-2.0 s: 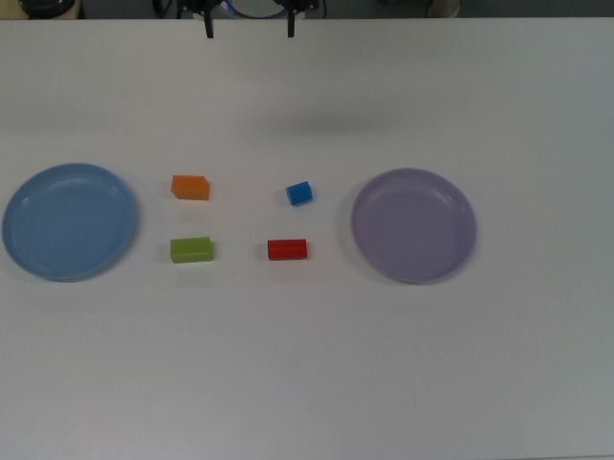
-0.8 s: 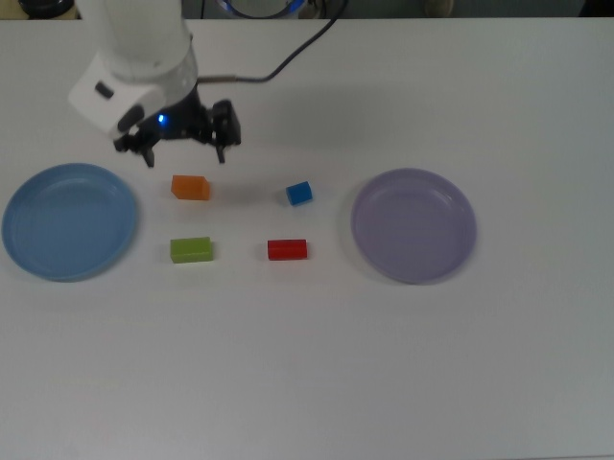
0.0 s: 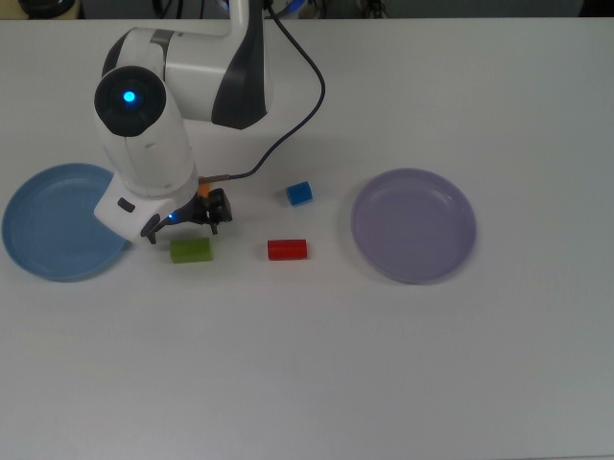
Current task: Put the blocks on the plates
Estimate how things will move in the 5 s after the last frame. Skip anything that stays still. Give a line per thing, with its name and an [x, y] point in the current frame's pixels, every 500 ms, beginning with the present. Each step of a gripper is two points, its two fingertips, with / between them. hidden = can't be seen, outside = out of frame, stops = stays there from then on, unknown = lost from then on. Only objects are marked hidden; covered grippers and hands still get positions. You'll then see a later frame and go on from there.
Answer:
green rectangular block: [191, 250] [191, 250] [164, 246] [101, 228] [67, 220] [80, 226] stops
orange block: [191, 188] [191, 188] [191, 188] [191, 188] [191, 188] [191, 188] [191, 188] [191, 188] [191, 188] [172, 190] [126, 194]
gripper: [155, 239]/[212, 230] [162, 254]/[215, 245] [158, 250]/[198, 245] [79, 228]/[121, 229] [52, 221]/[91, 223] [51, 223]/[102, 225] [73, 189]/[131, 187] [155, 184]/[209, 179] [162, 185]/[209, 183] [174, 187]/[203, 185] [117, 182]/[150, 183]

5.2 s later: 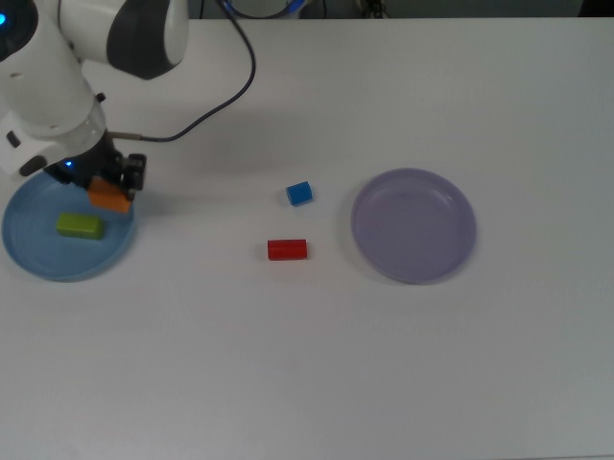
green rectangular block: [80, 226] [46, 239] stops
orange block: [110, 195] [74, 212] [78, 234] stops
red cylinder block: [287, 250] [287, 250] [287, 250] [287, 250] [287, 250] [287, 250] [287, 250] [291, 248] [370, 230] [409, 227] [409, 232]
gripper: [96, 194]/[129, 197] [63, 209]/[94, 214] [53, 206]/[107, 214] [143, 234]/[201, 233] [243, 239]/[300, 231] [260, 242]/[315, 233] [263, 249]/[313, 240] [271, 251]/[310, 245] [368, 228]/[406, 219] [391, 231]/[427, 223] [378, 234]/[430, 222]

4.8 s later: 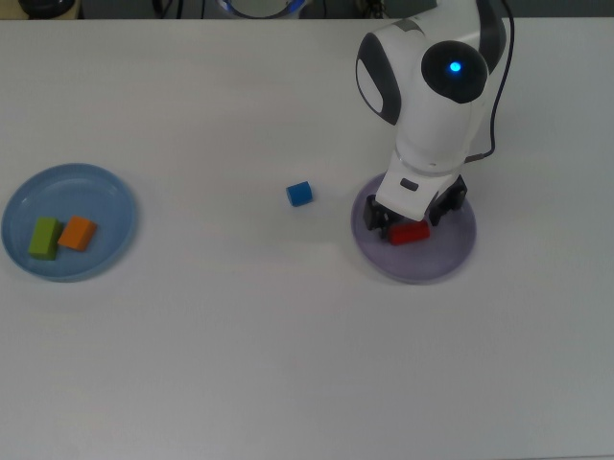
short blue cylinder block: [299, 194] [299, 194] [299, 194] [299, 194] hidden [299, 190] [355, 183] [402, 201] stops
gripper: [385, 233]/[431, 222] [324, 221]/[379, 213] [266, 202]/[318, 189] [270, 196]/[315, 180] [282, 194]/[309, 183] [287, 192]/[307, 183] [350, 175]/[370, 166] [389, 198]/[409, 189] [376, 197]/[422, 179] [301, 113]/[365, 113] [220, 46]/[291, 60]

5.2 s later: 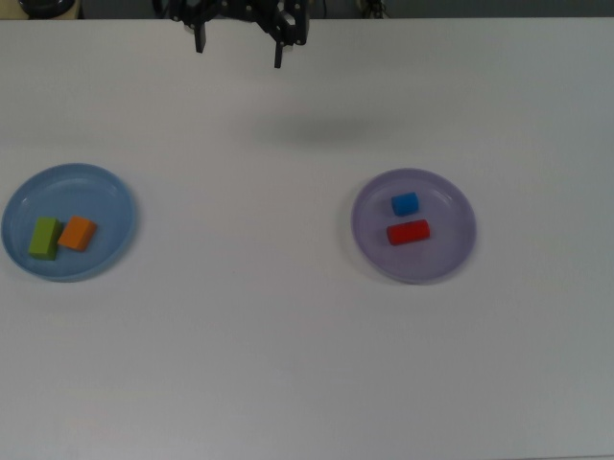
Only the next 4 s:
gripper: [203, 48]/[274, 61] [202, 46]/[275, 51] [227, 44]/[301, 44] [205, 22]/[281, 22] [221, 31]/[295, 30] [221, 32]/[295, 31] stops

